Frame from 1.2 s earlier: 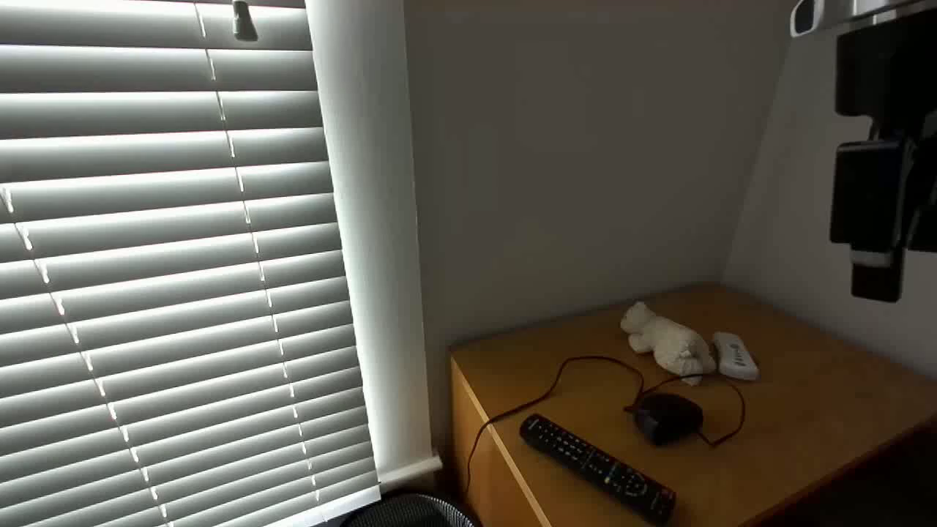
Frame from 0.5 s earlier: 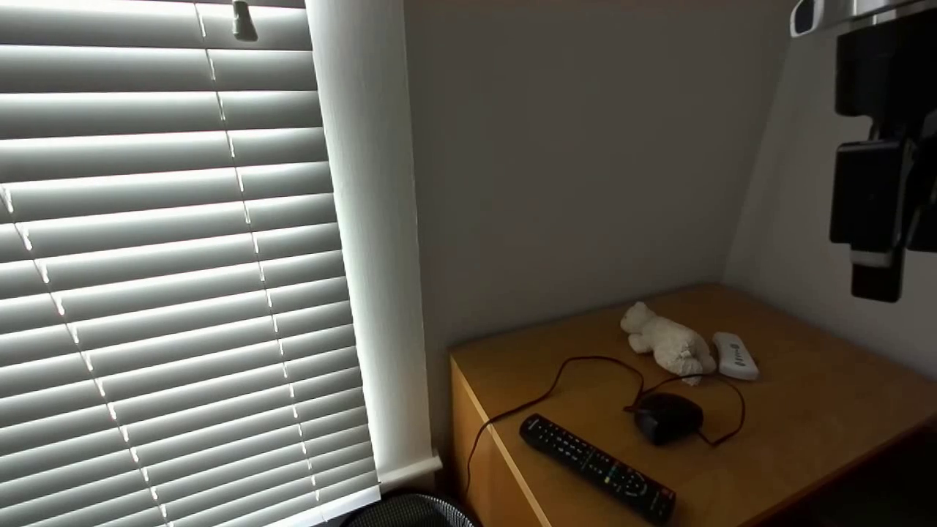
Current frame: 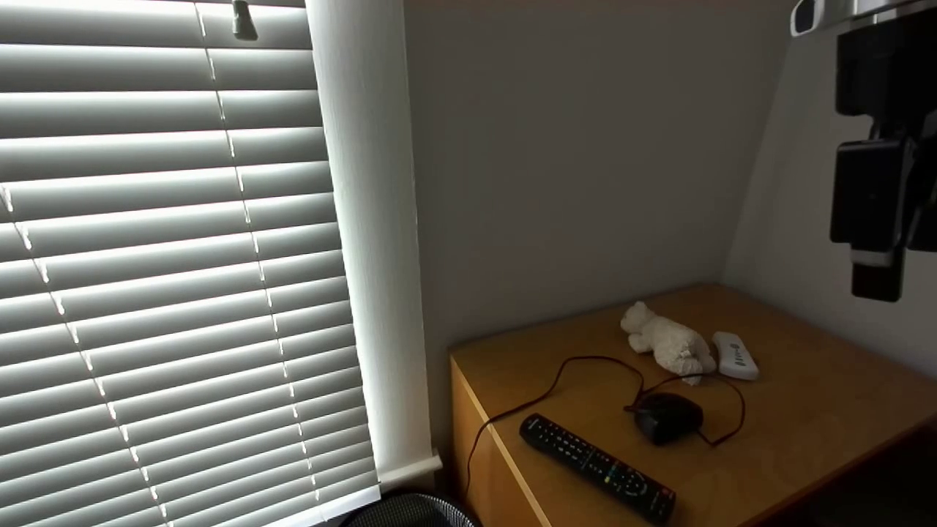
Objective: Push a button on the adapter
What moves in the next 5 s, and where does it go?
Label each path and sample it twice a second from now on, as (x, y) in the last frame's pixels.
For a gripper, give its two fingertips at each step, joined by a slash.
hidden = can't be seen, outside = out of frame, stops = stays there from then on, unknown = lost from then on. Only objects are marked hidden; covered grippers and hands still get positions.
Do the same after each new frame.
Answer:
gripper: (927, 249)/(879, 293) (919, 249)/(871, 292) (847, 271)/(807, 301) (796, 310)/(752, 331) (769, 361)/(723, 376) (769, 369)/(724, 383) (765, 367)/(719, 381) (725, 379)/(690, 385) (679, 381)/(672, 381) (666, 386)/(665, 386) (666, 395)/(665, 395)

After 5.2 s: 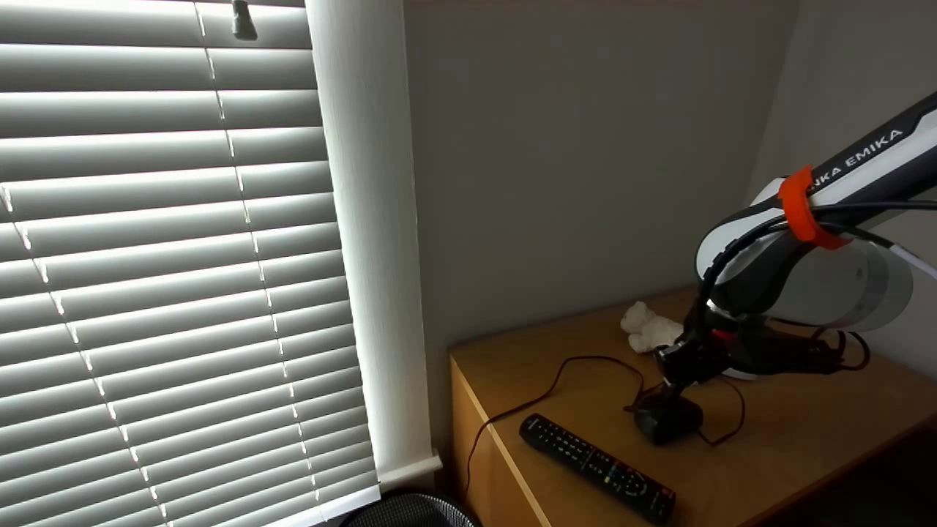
gripper: (667, 396)/(667, 396) (667, 395)/(667, 395) (663, 391)/(663, 391) (661, 393)/(661, 393) (661, 393)/(660, 393) (662, 394)/(661, 394) (664, 394)/(663, 394) (661, 383)/(660, 383) (709, 380)/(705, 381) (786, 351)/(753, 364) (835, 313)/(781, 331)

